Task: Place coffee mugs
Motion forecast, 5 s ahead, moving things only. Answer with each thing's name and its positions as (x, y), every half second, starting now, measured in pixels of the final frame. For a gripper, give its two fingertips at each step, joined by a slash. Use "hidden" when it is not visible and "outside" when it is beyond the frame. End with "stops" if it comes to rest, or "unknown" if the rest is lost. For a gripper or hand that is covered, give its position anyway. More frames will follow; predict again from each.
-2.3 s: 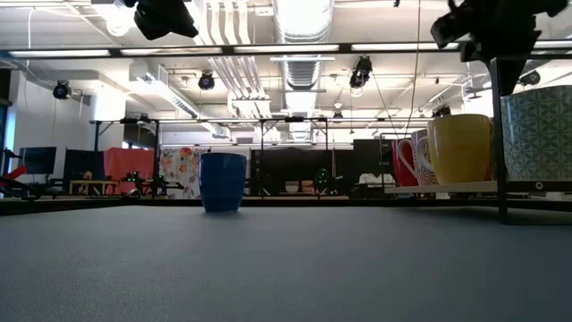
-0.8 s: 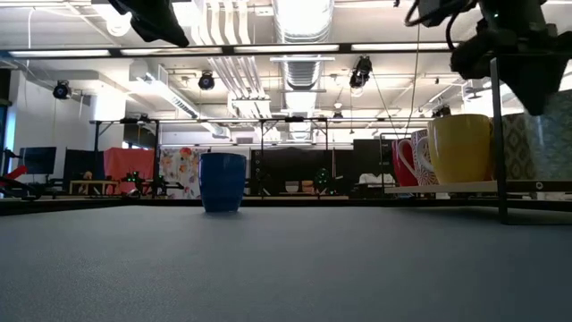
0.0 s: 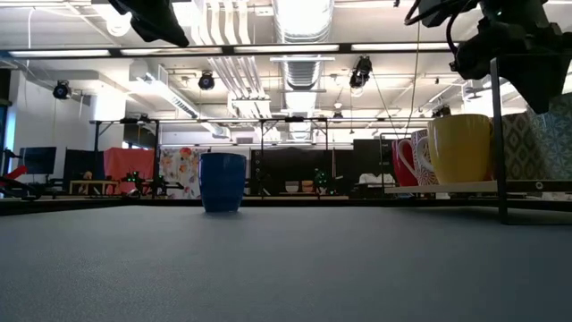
blue mug with white handle: (223, 182) (223, 182) (223, 182) (223, 182) (223, 182) (223, 182) (265, 166) (301, 169) (337, 172) (341, 174) (344, 176)
robot's left gripper: (185, 44)/(180, 37) (186, 43)/(181, 36) (198, 50)/(196, 45) (213, 111)/(214, 110) (214, 146)/(214, 148) (226, 169)/(226, 171) (268, 159)/(268, 159) (334, 147)/(334, 147) (346, 151)/(346, 151) (346, 153)/(347, 152) (348, 142)/(350, 136)
robot's right gripper: (547, 108)/(553, 107) (548, 98)/(555, 98) (494, 78)/(499, 79) (440, 73)/(443, 76) (436, 76)/(438, 78) (434, 77)/(436, 79) (433, 77)/(435, 79) (433, 78)/(436, 79) (434, 78)/(436, 80) (435, 81)/(436, 82) (436, 92)/(437, 93)

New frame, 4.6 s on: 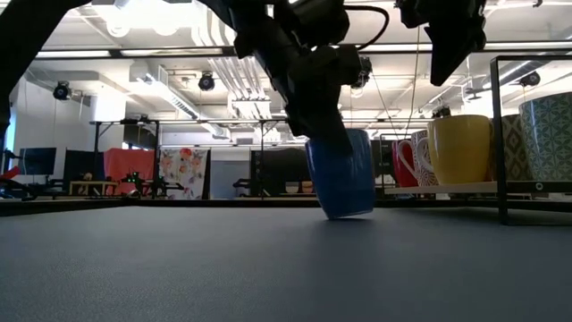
blue mug with white handle: (341, 174) (345, 176) (345, 176) (352, 174) (370, 169) (388, 164) (401, 164) (407, 170) (407, 174) (405, 175) (399, 175)
robot's left gripper: (347, 152)/(348, 151) (350, 125)/(353, 118) (310, 99)/(311, 88) (258, 97)/(259, 85) (231, 94)/(231, 82) (233, 93)/(233, 81) (236, 94)/(237, 82) (236, 93)/(237, 82) (235, 94)/(236, 83) (231, 98)/(231, 87) (228, 94)/(226, 83)
robot's right gripper: (435, 82)/(437, 84) (432, 93)/(433, 94) (374, 96)/(374, 101) (368, 117)/(363, 123) (345, 154)/(342, 158) (395, 166)/(395, 166) (438, 158)/(436, 158) (438, 144)/(424, 148) (405, 135)/(408, 139) (373, 128)/(382, 134) (366, 142)/(376, 146)

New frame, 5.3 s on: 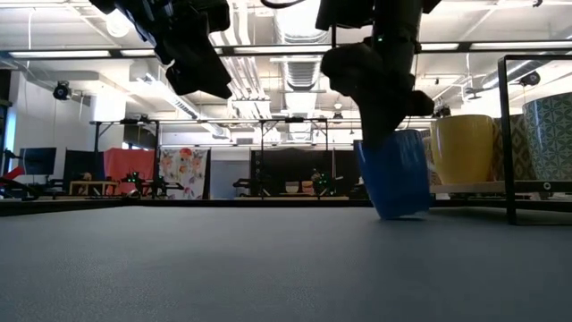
blue mug with white handle: (394, 174) (381, 174) (368, 168) (374, 176) (376, 176) (376, 176) (383, 175) (398, 156) (417, 126) (450, 121) (484, 137)
robot's left gripper: (227, 94)/(225, 82) (227, 94)/(226, 82) (227, 94)/(225, 83) (227, 95)/(225, 84) (227, 95)/(225, 84) (224, 99)/(222, 87) (221, 103)/(219, 92) stops
robot's right gripper: (372, 152)/(374, 152) (385, 146)/(385, 146) (385, 135)/(384, 135) (398, 145)/(394, 146) (381, 121)/(379, 128) (343, 134)/(355, 141) (353, 156)/(356, 157) (403, 138)/(403, 138) (412, 100)/(412, 100) (451, 97)/(451, 97) (493, 112)/(493, 112)

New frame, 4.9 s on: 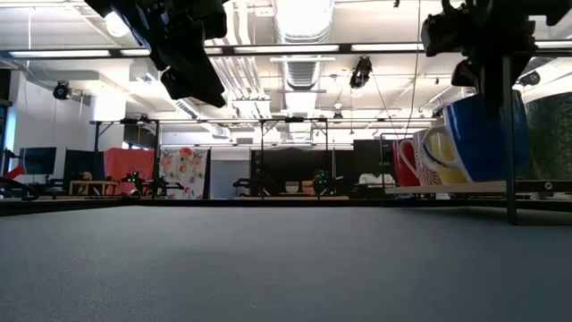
blue mug with white handle: (483, 139) (490, 130) (496, 134) (499, 136) stops
robot's left gripper: (221, 103)/(219, 93) (221, 103)/(220, 92) (221, 103)/(219, 92) (221, 103)/(219, 92) (218, 105)/(215, 95) (214, 80)/(210, 68) (200, 47)/(198, 36) (183, 33)/(177, 22) (182, 31)/(176, 20) (181, 32)/(175, 21) (179, 35)/(173, 25)
robot's right gripper: (491, 111)/(491, 111) (499, 99)/(499, 99) (508, 110)/(508, 110) (507, 95)/(501, 102) (471, 56)/(466, 63) (464, 40)/(459, 46) (484, 38)/(480, 43) (499, 30)/(493, 36) (502, 12)/(497, 19) (467, 12)/(462, 18) (454, 17)/(449, 22)

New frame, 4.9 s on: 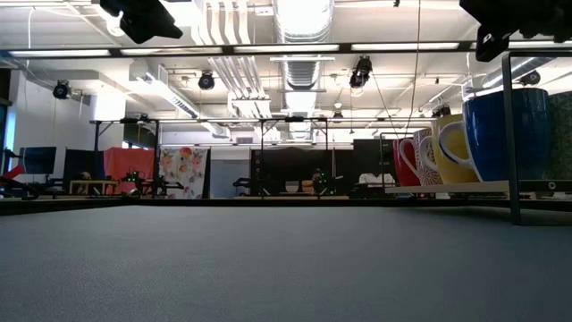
robot's left gripper: (179, 35)/(173, 24) (176, 39)/(170, 29) (176, 39)/(170, 29) (198, 32)/(188, 21) (191, 55)/(184, 45) (176, 58)/(169, 49) (162, 69)/(159, 61) (155, 71)/(154, 62) (156, 86)/(155, 79) stops
robot's right gripper: (455, 14)/(450, 19) (457, 17)/(452, 22) (457, 31)/(452, 36) (456, 35)/(451, 41) stops

